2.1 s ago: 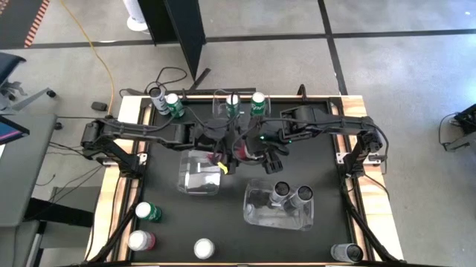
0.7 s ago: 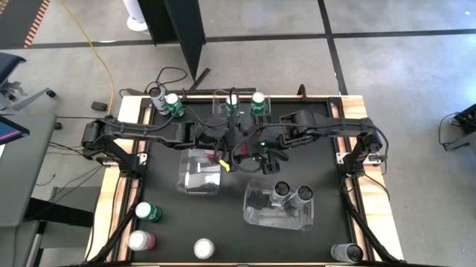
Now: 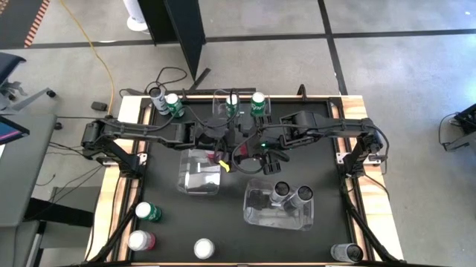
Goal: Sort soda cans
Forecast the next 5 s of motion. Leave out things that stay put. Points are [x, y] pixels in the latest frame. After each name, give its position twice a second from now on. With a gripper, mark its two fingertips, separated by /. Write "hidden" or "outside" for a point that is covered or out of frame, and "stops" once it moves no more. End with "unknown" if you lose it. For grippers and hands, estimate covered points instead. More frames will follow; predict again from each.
red soda can: [248, 148] [250, 148] [249, 148] [248, 151] [248, 151] [248, 151] [248, 150] [246, 146] [230, 143] [200, 139] [200, 150]
left gripper: [251, 158]/[254, 136] [252, 159]/[254, 136] [248, 160]/[251, 137] [251, 162]/[253, 142] [250, 159]/[251, 143] [249, 159]/[250, 144] [249, 158]/[249, 143] [248, 155]/[247, 140] [235, 152]/[233, 135] [209, 149]/[207, 133] [209, 159]/[208, 142]
right gripper: [246, 156]/[244, 142] [248, 156]/[245, 141] [247, 156]/[245, 141] [245, 159]/[243, 145] [245, 159]/[243, 145] [245, 161]/[243, 143] [249, 160]/[246, 137] [259, 154]/[256, 128] [268, 150]/[267, 123] [239, 160]/[239, 134] [207, 165]/[204, 140]

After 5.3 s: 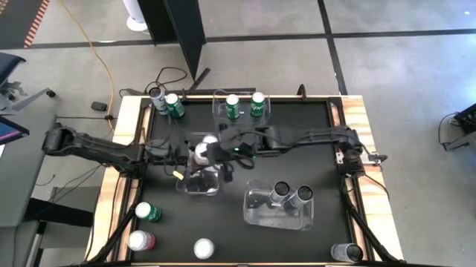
right gripper: [199, 168]/[197, 143] [196, 170]/[195, 145] [195, 169]/[194, 146] [194, 169]/[193, 147] [196, 167]/[194, 146] [198, 165]/[195, 144] [203, 163]/[200, 145] [212, 159]/[211, 149] [222, 156]/[222, 153] [210, 163]/[210, 160] [210, 148]/[210, 146]

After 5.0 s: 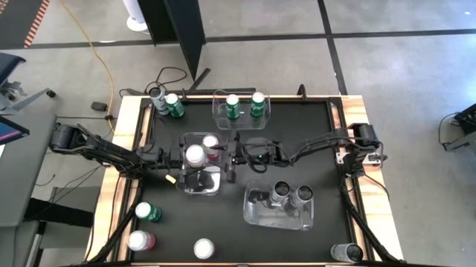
red soda can: [197, 158] [196, 158] [196, 158] [196, 159] [196, 159] [196, 159] [199, 163] [199, 163] [204, 164] [207, 164] [208, 162]
left gripper: [206, 168]/[206, 151] [205, 168]/[205, 151] [205, 168]/[205, 151] [205, 168]/[205, 151] [205, 169]/[205, 151] [205, 169]/[205, 151] [203, 173]/[205, 149] [197, 172]/[198, 151] [192, 168]/[193, 150] [193, 164]/[194, 148] [199, 157]/[199, 150]
right gripper: [210, 148]/[210, 146] [207, 147]/[207, 145] [206, 149]/[206, 147] [204, 167]/[202, 147] [199, 169]/[197, 148] [193, 171]/[192, 149] [190, 170]/[190, 154] [191, 170]/[191, 155] [197, 172]/[197, 156] [200, 171]/[200, 155] [201, 169]/[201, 154]

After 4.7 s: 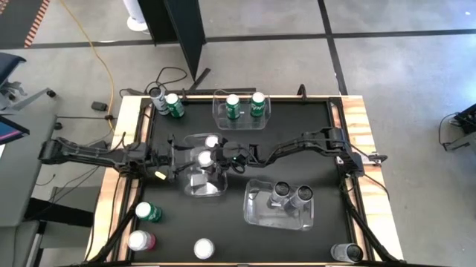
left gripper: [194, 163]/[195, 148] [202, 154]/[202, 151] [210, 155]/[210, 153] [213, 156]/[213, 154] [215, 158]/[215, 155] [216, 159]/[216, 156] [212, 154]/[211, 146] [194, 122]/[187, 113] [179, 98]/[168, 90] [175, 98]/[162, 90] [171, 97]/[156, 90]
right gripper: [200, 170]/[200, 154] [202, 169]/[202, 154] [202, 170]/[202, 154] [202, 172]/[202, 154] [202, 173]/[202, 154] [212, 168]/[212, 146] [223, 170]/[224, 147] [234, 168]/[234, 145] [243, 167]/[242, 144] [248, 171]/[247, 147] [254, 174]/[252, 151]

